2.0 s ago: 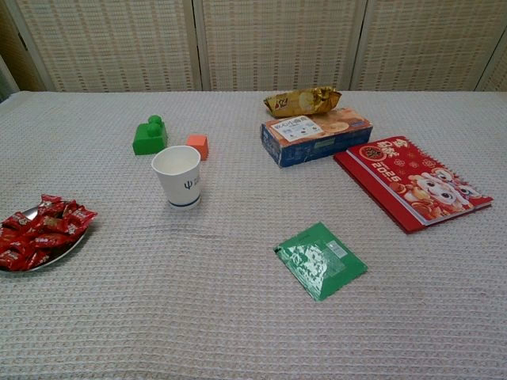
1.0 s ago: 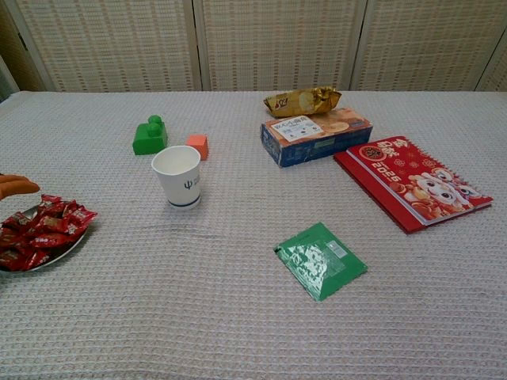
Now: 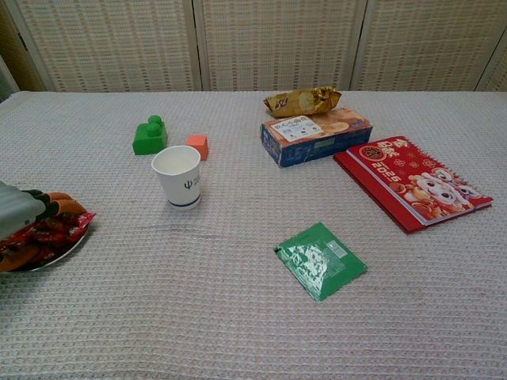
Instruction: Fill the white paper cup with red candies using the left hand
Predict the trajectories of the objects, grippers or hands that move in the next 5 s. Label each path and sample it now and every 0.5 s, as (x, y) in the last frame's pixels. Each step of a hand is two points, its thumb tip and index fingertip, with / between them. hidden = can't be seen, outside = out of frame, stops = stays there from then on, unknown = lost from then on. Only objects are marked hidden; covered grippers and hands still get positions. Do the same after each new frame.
red wrapped candy: (78, 219) (58, 233) (48, 232) (51, 206) (74, 157) (143, 145) (171, 150) hidden hidden hidden hidden
red wrapped candy: (33, 228) (30, 234) (29, 237) stops
red wrapped candy: (41, 256) (43, 260) (38, 271) stops
left robot hand: (38, 248)/(86, 211) (44, 244)/(72, 222) (44, 238)/(61, 222) (51, 212)/(59, 204) (74, 167)/(82, 161) (143, 153)/(150, 146) (176, 156)/(182, 147) (167, 162)/(192, 137) (106, 198)/(145, 153) (30, 256)/(77, 199) (21, 267)/(68, 211)

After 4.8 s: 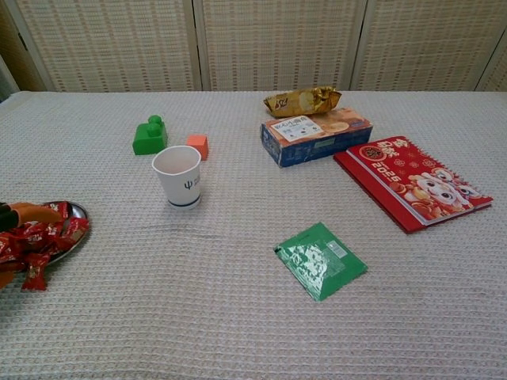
red wrapped candy: (52, 211) (53, 211) (53, 219) (50, 229) (50, 233) (52, 223) (70, 174) (141, 139) (177, 145) (187, 162) (189, 165)
red wrapped candy: (30, 239) (30, 238) (27, 238) (22, 240) (20, 241) stops
red wrapped candy: (73, 234) (72, 233) (70, 234) (62, 240) (60, 245) (65, 256) (67, 264) stops
red wrapped candy: (53, 230) (49, 224) (44, 224) (40, 222) hidden (49, 212) stops
left robot hand: (13, 276)/(63, 218) (34, 254)/(76, 201) (37, 251)/(78, 209) (36, 253)/(66, 224) (42, 247)/(58, 227) (45, 231)/(55, 216) (67, 183)/(75, 170) (138, 149)/(144, 135) (173, 153)/(179, 141) (173, 154)/(194, 130) (71, 214)/(103, 175)

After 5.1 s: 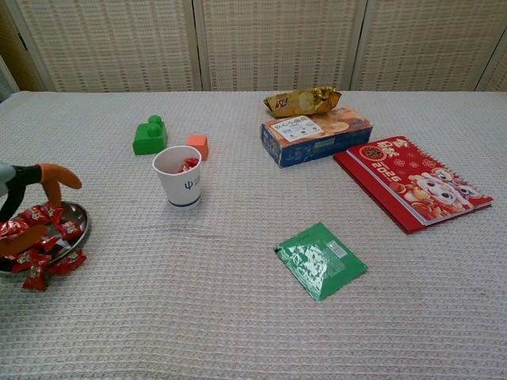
red wrapped candy: (17, 243) (17, 243) (25, 239) (29, 237) (31, 239) (36, 239) (43, 230) (92, 160) (160, 151) (175, 165) (177, 173)
red wrapped candy: (36, 272) (36, 272) (36, 272) (37, 272) (37, 272) (40, 272) (46, 272) stops
red wrapped candy: (52, 211) (52, 211) (65, 212) (73, 212) stops
left robot hand: (46, 229)/(80, 187) (0, 245)/(39, 199) (10, 249)/(44, 214) (22, 251)/(52, 222) (27, 255)/(51, 232) (33, 252)/(48, 235) (45, 237)/(53, 226) (96, 166)/(102, 156) (163, 157)/(168, 146) (176, 158)/(194, 136) (151, 162)/(180, 123)

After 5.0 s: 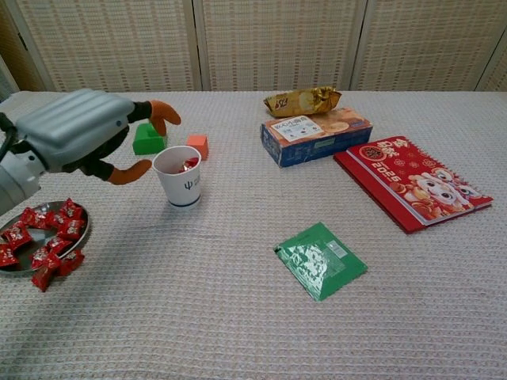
round metal plate: (38, 236) (38, 236) (38, 236) (37, 236) (31, 234) stops
red wrapped candy: (68, 263) (68, 263) (68, 263) (64, 264) (50, 268) (26, 276) (13, 275) (46, 237) (147, 157) (166, 162) (174, 164)
red wrapped candy: (46, 272) (46, 272) (46, 272) (42, 271) (31, 273) (11, 280) (3, 281) stops
left robot hand: (151, 162)/(180, 123) (70, 252)/(111, 205) (60, 283)/(105, 240) (51, 289)/(90, 260) (40, 292)/(74, 266) (31, 291)/(44, 280) (27, 284)/(32, 278) (60, 244)/(65, 238) (158, 161)/(164, 153) (176, 152)/(193, 137) (166, 154)/(194, 119)

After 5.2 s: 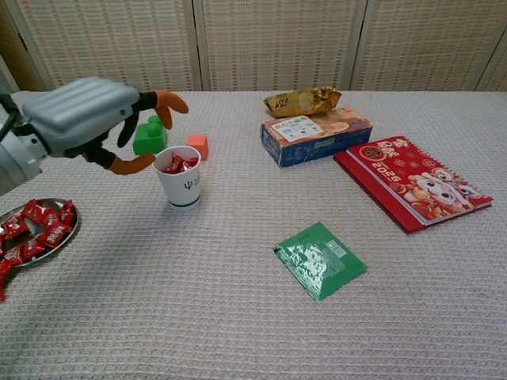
red wrapped candy: (2, 281) (2, 281) (1, 281) (0, 281) hidden hidden hidden hidden (131, 137) (183, 150) (189, 159)
left robot hand: (154, 158)/(187, 112) (4, 249)/(36, 215) (0, 290)/(7, 270) (0, 294)/(4, 276) (0, 297)/(0, 285) outside outside outside (132, 140)/(138, 135) (182, 152)/(190, 145) (176, 162)/(198, 140)

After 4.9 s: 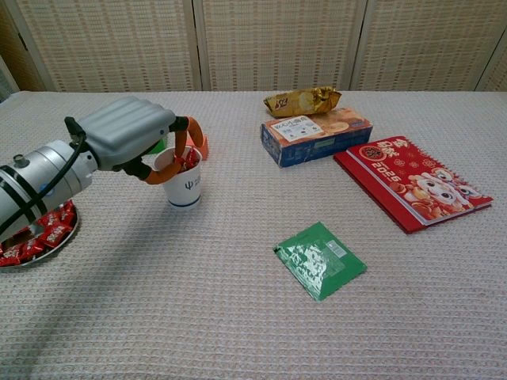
red wrapped candy: (67, 212) (67, 212) (67, 212) (66, 213) (52, 229) (48, 235) (51, 225) (73, 185) (145, 142) (181, 155) (193, 153)
left robot hand: (180, 163)/(200, 146) (159, 158)/(189, 120) (32, 218)/(71, 161) (34, 241)/(73, 197) (31, 240)/(58, 223) (37, 236)/(52, 228) (45, 225)/(56, 216) (69, 185)/(76, 173) (143, 141)/(149, 128) (176, 156)/(181, 145) (189, 160)/(212, 131)

